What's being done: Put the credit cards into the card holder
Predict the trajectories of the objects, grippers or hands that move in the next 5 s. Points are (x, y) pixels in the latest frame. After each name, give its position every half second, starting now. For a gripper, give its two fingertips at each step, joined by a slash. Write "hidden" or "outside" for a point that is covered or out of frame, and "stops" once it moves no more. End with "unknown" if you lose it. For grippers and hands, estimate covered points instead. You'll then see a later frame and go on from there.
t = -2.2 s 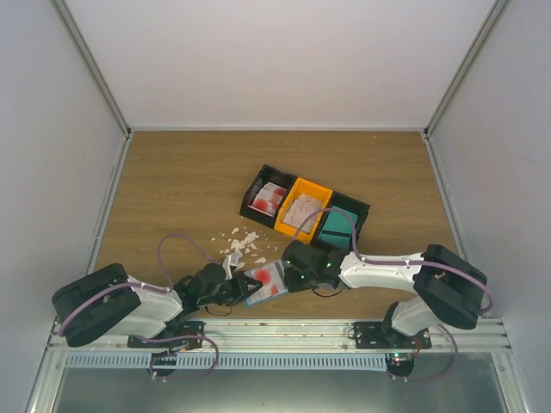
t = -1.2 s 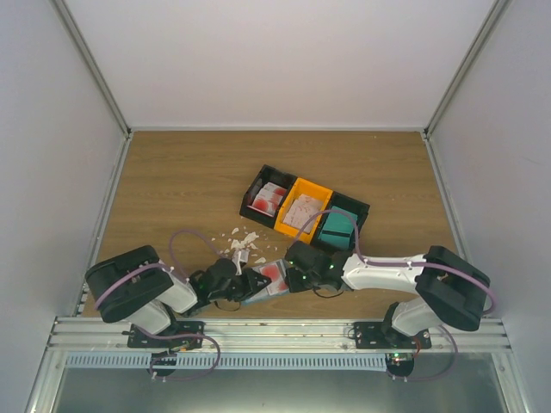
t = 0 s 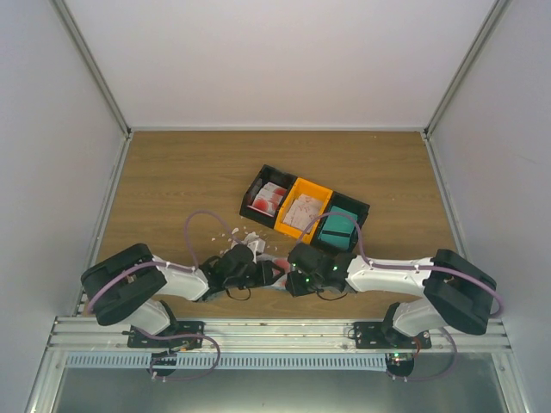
robot's left gripper: (274, 275)/(284, 273) (268, 278)/(283, 277) (260, 280)/(275, 280) (252, 278)/(266, 279) (260, 279)/(269, 280) (261, 278)/(271, 279) (238, 258)/(258, 258) (215, 265)/(240, 259) (219, 274)/(243, 269) (227, 278)/(247, 274) (236, 279)/(251, 272)
robot's right gripper: (286, 287)/(297, 285) (287, 285)/(297, 284) (286, 284)/(295, 283) (286, 283)/(295, 282) (282, 284)/(290, 282) (284, 283)/(292, 281) (281, 273)/(294, 270) (266, 277)/(281, 272) (271, 280)/(283, 276) stops

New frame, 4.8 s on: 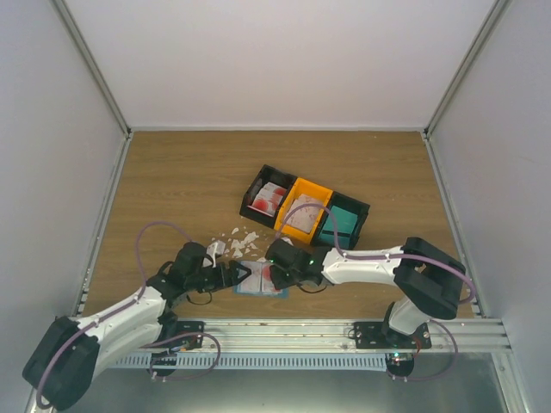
blue card holder: (261, 280) (263, 280) (267, 281) (270, 281) (275, 281) (279, 284) (276, 282) stops
robot's left gripper: (234, 279)/(251, 273) (239, 282)/(253, 274) (249, 281)/(258, 274) (252, 282)/(261, 276) (256, 280)/(264, 276) (268, 284)/(276, 281) (268, 279)/(277, 276) (261, 268)/(273, 267) (262, 271)/(271, 271) (265, 272)/(276, 271) (249, 280)/(263, 277)
robot's right gripper: (271, 278)/(282, 275) (271, 277)/(282, 274) (270, 276)/(280, 274) (270, 276)/(280, 273) (286, 268)/(298, 266) (297, 279)/(307, 276) (289, 287)/(297, 284) (288, 281)/(296, 278) (272, 278)/(281, 273) (277, 284)/(284, 281) (280, 285)/(285, 283)

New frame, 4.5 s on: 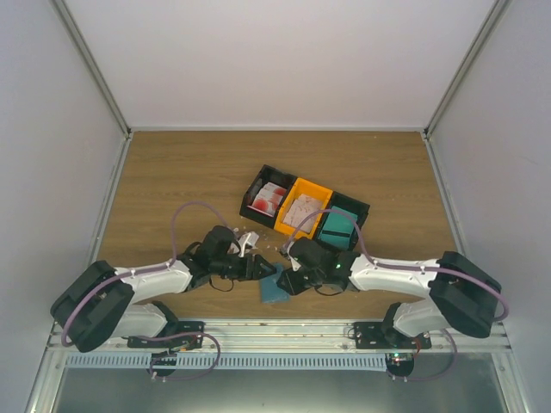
blue card holder: (274, 283) (272, 283) (269, 282) (271, 281) (274, 272) (273, 261) (273, 262) (273, 263) (272, 263) (270, 264) (270, 273)
robot's left gripper: (264, 272)/(276, 271) (248, 281)/(263, 278) (257, 284)/(267, 280) (262, 282)/(265, 281) (266, 273)/(268, 273) (265, 260)/(266, 261) (265, 261)/(265, 261) (264, 261)/(265, 262) (264, 261)/(265, 262) (263, 264)/(264, 264) (264, 275)/(266, 276)
robot's right gripper: (278, 284)/(285, 281) (280, 285)/(284, 283) (276, 283)/(280, 282) (277, 283)/(283, 281) (290, 268)/(302, 261) (293, 267)/(305, 254) (291, 260)/(305, 248) (299, 250)/(315, 242) (283, 268)/(295, 255) (302, 243)/(320, 241) (292, 262)/(304, 261)

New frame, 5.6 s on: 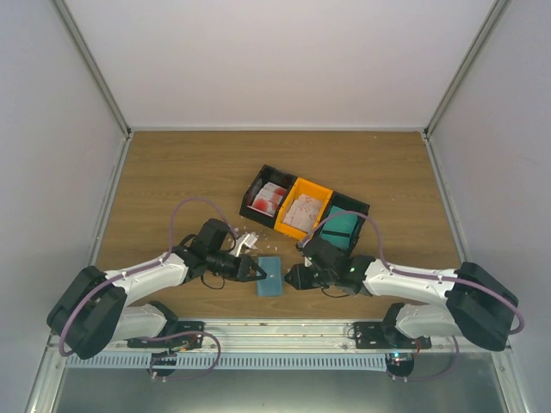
robot's left gripper: (263, 276)/(265, 276) (263, 276)/(265, 276) (263, 276)/(265, 276) (261, 276)/(264, 276) (263, 279)/(269, 280) (265, 282)/(268, 282) (265, 283)/(268, 283) (265, 284)/(267, 284) (264, 285)/(266, 284) stops
robot's right gripper: (286, 278)/(291, 278) (287, 277)/(292, 276) (290, 275)/(290, 275) (288, 274)/(288, 274) (280, 273)/(280, 273) (278, 273)/(278, 273) (275, 274)/(276, 274) (274, 275)/(275, 275) (273, 277)/(274, 276) (271, 278)/(271, 277) (269, 279)/(270, 279)

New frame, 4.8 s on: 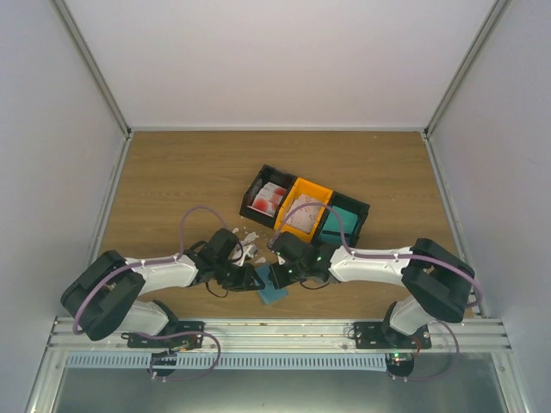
blue card holder: (270, 284) (270, 284) (269, 284) (269, 284) (269, 284) (269, 284) (270, 284) (272, 275) stops
robot's left gripper: (261, 287)/(264, 287) (259, 287)/(262, 287) (258, 287)/(261, 286) (258, 287)/(261, 287) (258, 287)/(261, 287) (258, 287)/(261, 287) (258, 287)/(261, 287) (262, 276)/(265, 276) (262, 275)/(266, 275) (253, 269)/(265, 269) (244, 263)/(252, 261)
robot's right gripper: (270, 278)/(270, 278) (268, 279)/(269, 279) (266, 280)/(267, 279) (266, 281)/(267, 281) (267, 281)/(267, 281) (264, 282)/(265, 282) (263, 283)/(263, 282) (258, 276)/(263, 274) (273, 272)/(282, 268) (272, 268)/(283, 262) (267, 272)/(280, 264)

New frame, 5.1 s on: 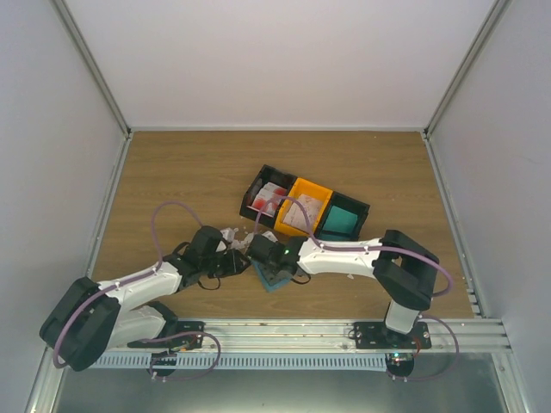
robot's right gripper: (269, 271)/(281, 263) (280, 262)/(282, 261) (281, 263)/(282, 263) (275, 266)/(276, 266) (271, 268)/(273, 266) (271, 267)/(272, 267) (269, 270)/(276, 266) (273, 269)/(275, 268) stops

